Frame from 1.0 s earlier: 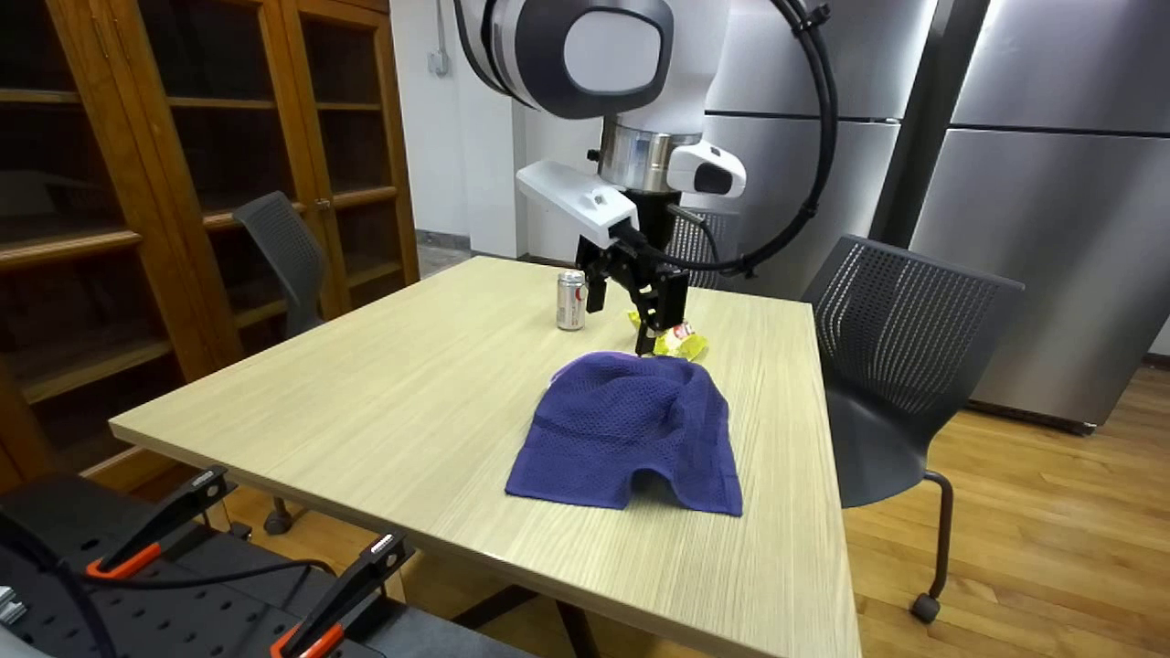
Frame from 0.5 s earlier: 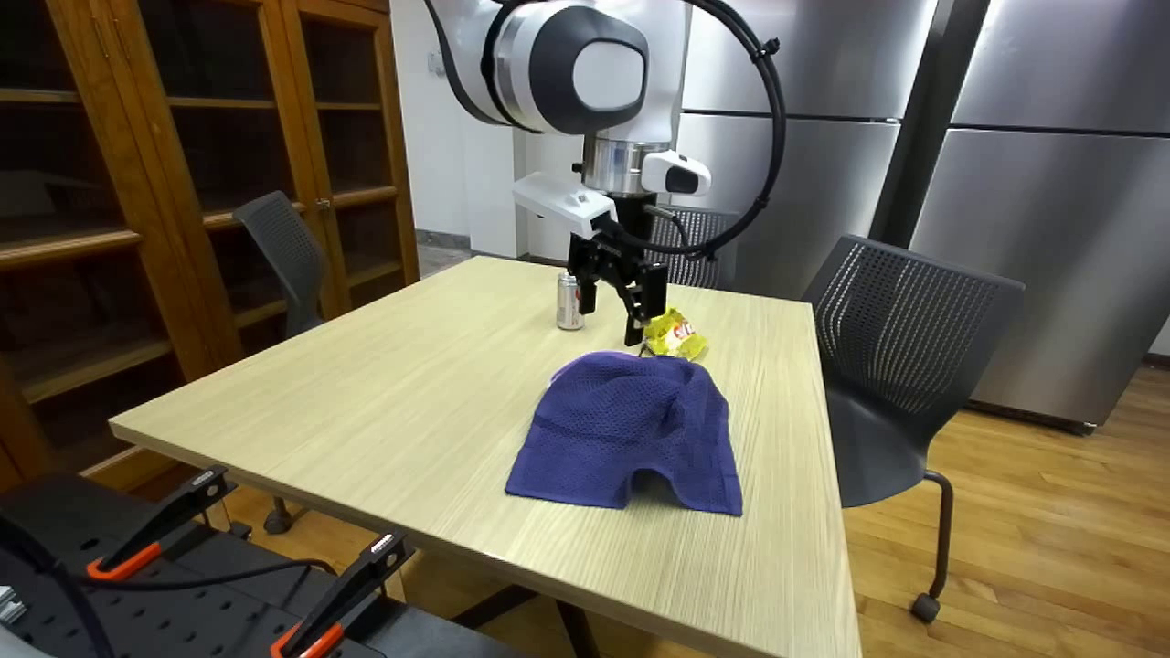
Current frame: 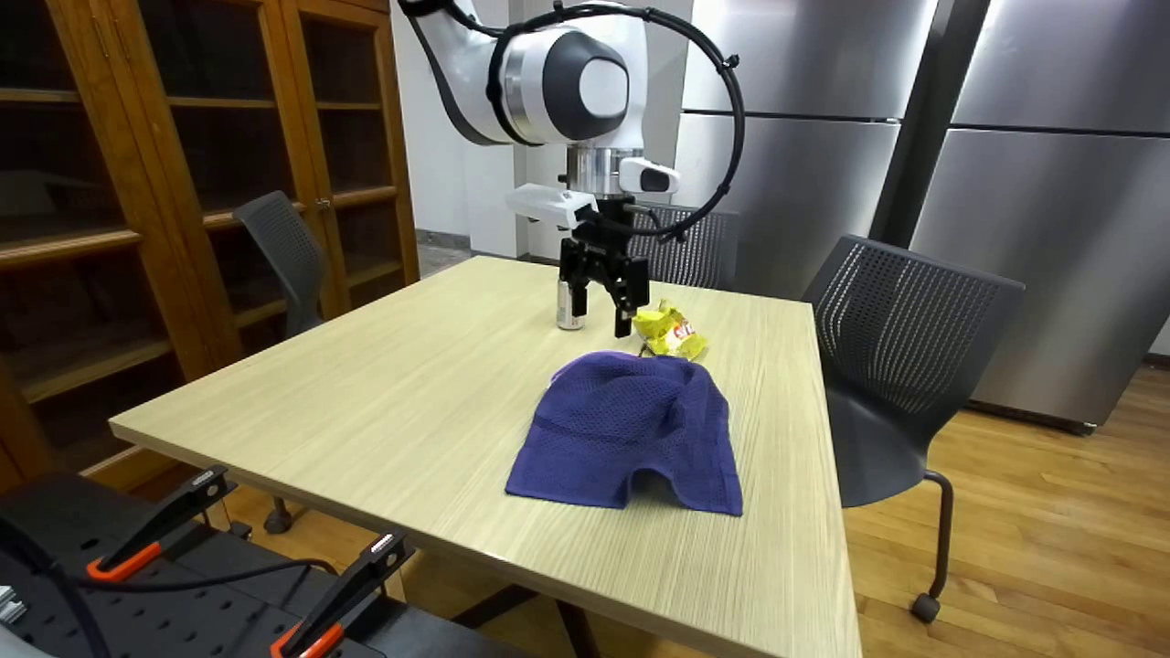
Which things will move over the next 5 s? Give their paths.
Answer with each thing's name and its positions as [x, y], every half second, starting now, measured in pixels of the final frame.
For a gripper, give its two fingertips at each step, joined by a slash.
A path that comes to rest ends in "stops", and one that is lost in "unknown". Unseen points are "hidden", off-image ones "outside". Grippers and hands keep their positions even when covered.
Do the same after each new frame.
gripper: [623, 336]/[580, 318] [617, 344]/[575, 328] [622, 355]/[581, 341] [624, 362]/[583, 349] [629, 369]/[588, 357] [633, 371]/[590, 360] [622, 375]/[598, 369] [607, 371]/[606, 371] [601, 360]/[599, 360] [589, 342]/[588, 342] [581, 328]/[580, 328]

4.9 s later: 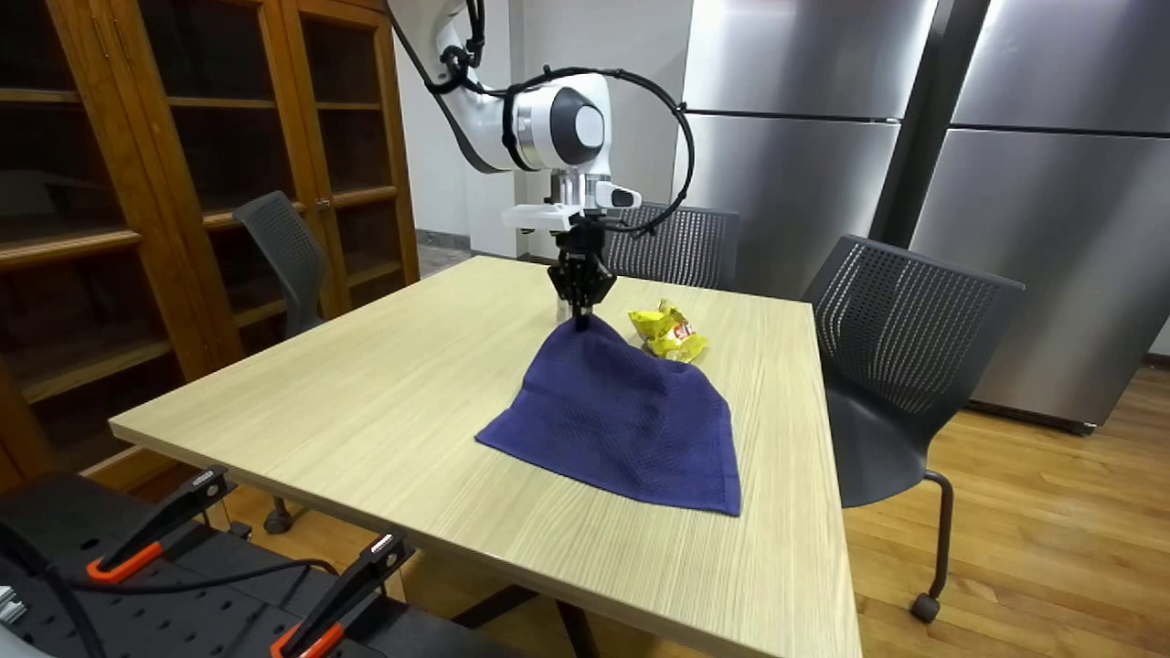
gripper: [582, 330]/[581, 330] [574, 316]/[572, 315] [564, 310]/[562, 310] [561, 314]/[559, 314] [574, 322]/[551, 317] [585, 315]/[545, 307] [581, 299]/[540, 290] [571, 286]/[529, 277] [553, 275]/[510, 265] [530, 268]/[486, 258] [526, 267]/[481, 257]

